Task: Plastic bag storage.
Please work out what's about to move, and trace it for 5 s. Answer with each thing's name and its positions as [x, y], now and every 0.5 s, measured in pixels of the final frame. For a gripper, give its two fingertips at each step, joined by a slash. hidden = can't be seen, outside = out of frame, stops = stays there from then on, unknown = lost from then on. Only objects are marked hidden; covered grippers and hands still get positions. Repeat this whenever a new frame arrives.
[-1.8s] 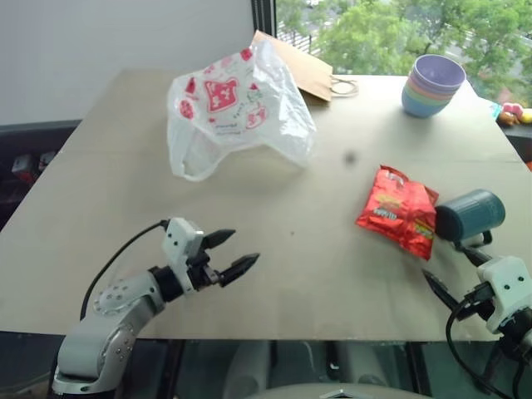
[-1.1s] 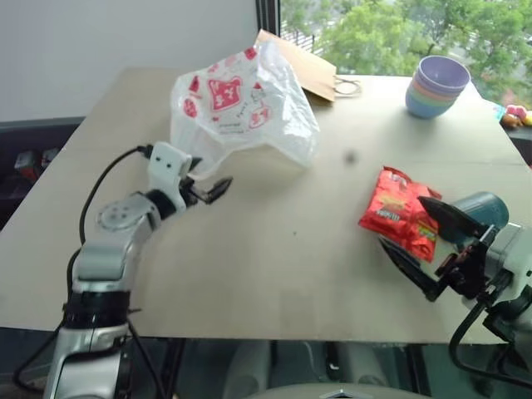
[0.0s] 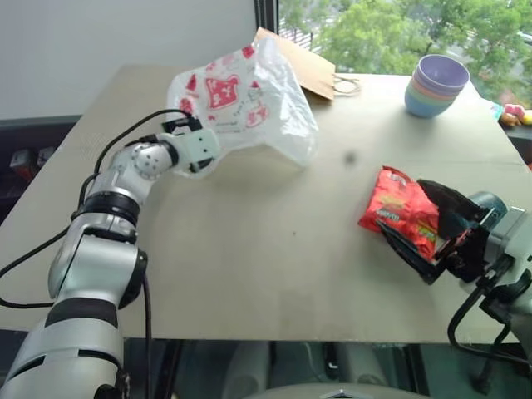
white plastic bag with red print: [242, 110] [242, 110] [242, 110] [245, 110] [247, 110] [248, 119] [258, 142] [263, 156] [263, 161] [266, 174] [269, 182]
red snack packet: [400, 211] [400, 211] [400, 211] [400, 211] [400, 211] [399, 210] [396, 206] [379, 201] [322, 193] [258, 183] [243, 179]
left gripper: [209, 131]/[219, 150] [205, 116]/[211, 121] [213, 97]/[217, 101] [224, 112]/[229, 118] [228, 126]/[233, 132] [223, 136]/[226, 139] [252, 144]/[254, 148] [259, 149]/[260, 152] [258, 154]/[259, 157] [263, 163]/[263, 166] [259, 161]/[259, 164]
right gripper: [376, 219]/[416, 180] [380, 227]/[420, 188] [373, 233]/[411, 194] [370, 233]/[409, 195] [366, 233]/[406, 195] [368, 229]/[404, 196] [394, 212]/[409, 197] [386, 205]/[390, 199] [331, 195]/[335, 191] [262, 185]/[265, 180] [267, 197]/[278, 166]

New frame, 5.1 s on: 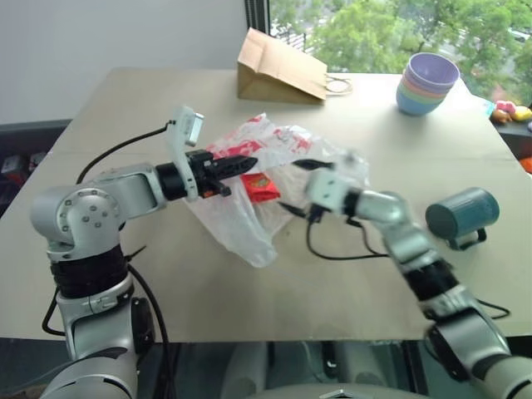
red snack packet: [245, 180] [254, 178] [255, 178] [255, 179] [255, 180] [252, 180] [251, 178] [248, 180] [242, 181] [236, 183] [234, 183]
dark teal mug: [465, 215] [465, 215] [468, 217] [462, 210] [466, 214] [437, 218] [312, 198] [281, 167] [268, 159] stops
left gripper: [258, 159]/[258, 161] [275, 155]/[275, 158] [273, 157]/[273, 160] [270, 160]/[271, 163] [270, 165]/[271, 167] [268, 161]/[268, 163] [269, 144]/[270, 148] [274, 147]/[275, 150] [269, 142]/[270, 145] [263, 135]/[264, 138] [264, 133]/[265, 136]
right gripper: [278, 202]/[291, 163] [405, 228]/[437, 211] [439, 246]/[461, 231] [462, 231]/[472, 223] [465, 238]/[473, 230] [453, 229]/[458, 222] [328, 191]/[331, 185] [293, 161]/[297, 154] [276, 153]/[292, 146] [316, 163]/[341, 151] [345, 163]/[361, 151]

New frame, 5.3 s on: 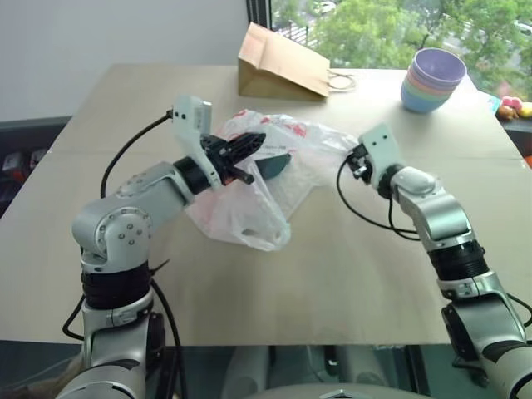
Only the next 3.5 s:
white plastic bag with red print: [263, 175] [258, 175] [254, 173] [264, 159] [298, 91] [333, 142] [344, 194] [340, 201]
red snack packet: [234, 183] [234, 183] [234, 183] [237, 173] [282, 132] [316, 153] hidden hidden
dark teal mug: [268, 160] [268, 160] [268, 160] [269, 157] [330, 134] [361, 157] hidden hidden
left gripper: [265, 133]/[266, 136] [247, 203]/[251, 219] [286, 238]/[288, 245] [274, 162]/[276, 166] outside [289, 190]/[291, 193] [261, 202]/[274, 213] [215, 212]/[239, 231]
right gripper: [345, 158]/[353, 150] [350, 149]/[354, 146] [348, 149]/[352, 145] [356, 131]/[361, 127] outside [438, 219]/[449, 210] [432, 239]/[453, 226] [451, 274]/[484, 253]

